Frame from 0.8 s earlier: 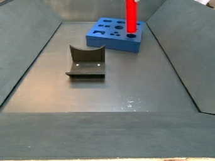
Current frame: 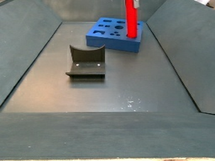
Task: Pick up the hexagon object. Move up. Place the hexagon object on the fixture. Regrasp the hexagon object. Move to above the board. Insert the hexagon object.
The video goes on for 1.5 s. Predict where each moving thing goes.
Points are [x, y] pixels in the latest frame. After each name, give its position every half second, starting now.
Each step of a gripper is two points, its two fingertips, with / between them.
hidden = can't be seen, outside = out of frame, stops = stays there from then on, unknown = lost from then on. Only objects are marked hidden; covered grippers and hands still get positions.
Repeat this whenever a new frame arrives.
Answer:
red hexagonal peg: [132, 17] [131, 18] [129, 22] [128, 23]
gripper: [128, 6]/[135, 7] [126, 9]/[134, 9] [124, 12]/[132, 13] [124, 14]/[132, 15]

